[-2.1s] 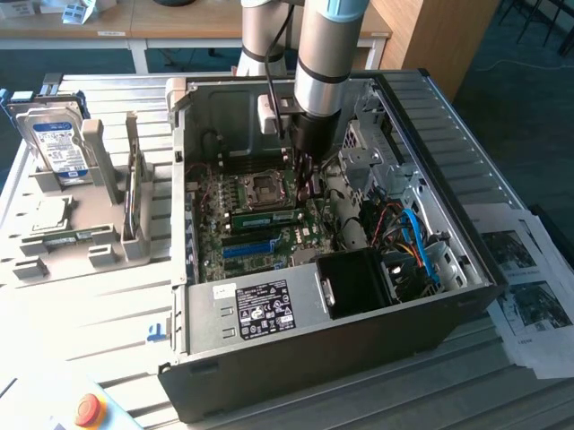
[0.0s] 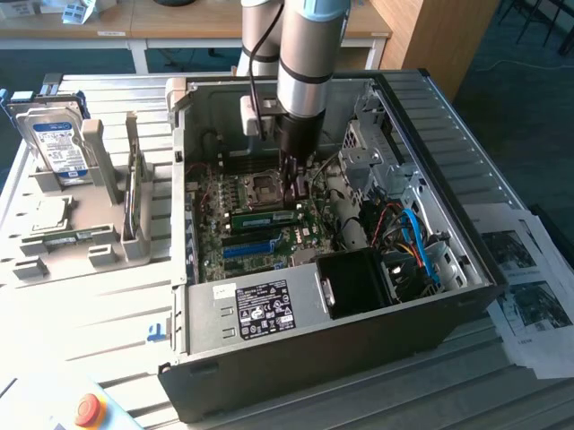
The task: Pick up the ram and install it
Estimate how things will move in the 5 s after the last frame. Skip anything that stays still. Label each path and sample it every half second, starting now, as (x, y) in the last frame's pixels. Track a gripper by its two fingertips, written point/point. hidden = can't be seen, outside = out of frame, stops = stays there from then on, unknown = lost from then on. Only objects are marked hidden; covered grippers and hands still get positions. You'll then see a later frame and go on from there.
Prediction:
black robot gripper: (290, 207)/(289, 204) (285, 207)/(284, 205) (281, 208)/(280, 205) (276, 208)/(275, 206) (272, 209)/(271, 207) (267, 210)/(266, 207) (263, 211)/(262, 208) stops

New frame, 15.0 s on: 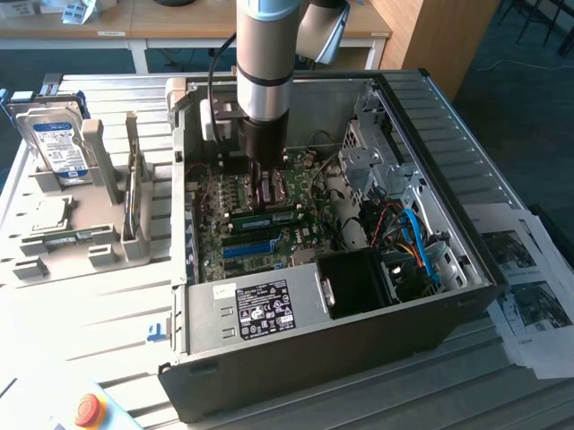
black robot gripper: (259, 212)/(258, 210) (259, 210)/(258, 207) (259, 207)/(258, 204) (259, 204)/(258, 202) (259, 201)/(258, 198) (260, 198)/(259, 195) (260, 195)/(259, 192) (260, 192)/(259, 189) stops

